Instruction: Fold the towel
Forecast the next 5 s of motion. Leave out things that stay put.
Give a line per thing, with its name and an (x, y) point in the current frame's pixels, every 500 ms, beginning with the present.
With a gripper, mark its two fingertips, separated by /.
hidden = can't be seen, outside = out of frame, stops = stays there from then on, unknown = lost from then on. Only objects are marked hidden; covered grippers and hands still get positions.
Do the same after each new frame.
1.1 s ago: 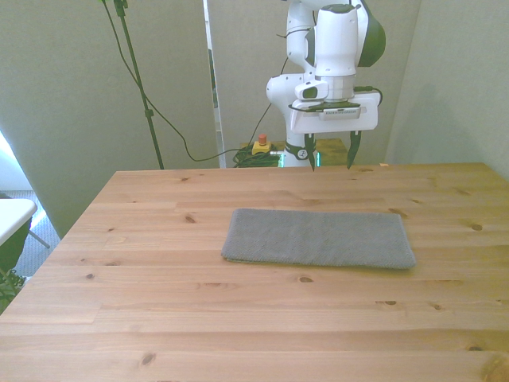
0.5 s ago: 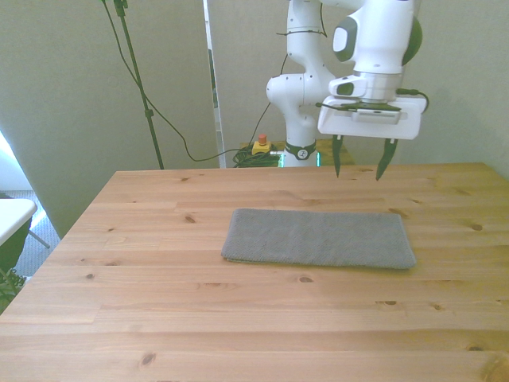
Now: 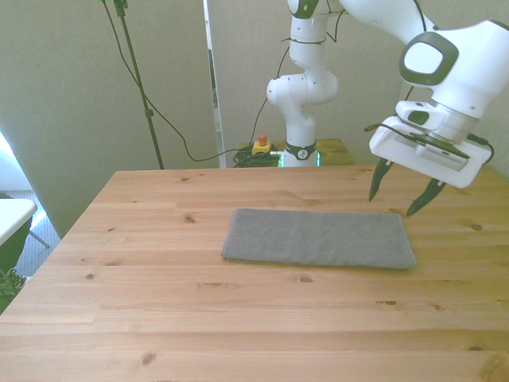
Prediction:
gray towel: (318, 237) (318, 237) (318, 237) (318, 237) (318, 237) (318, 237) (318, 236) (303, 224) (280, 218) (269, 221) (263, 228)
gripper: (375, 195)/(409, 209) (381, 209)/(411, 228) (385, 219)/(413, 238) (374, 219)/(400, 240) (372, 222)/(396, 241) (380, 228)/(394, 239) (385, 223)/(389, 226) (350, 175)/(350, 175) (284, 163)/(284, 163) (258, 192)/(258, 192) (253, 203)/(253, 203)

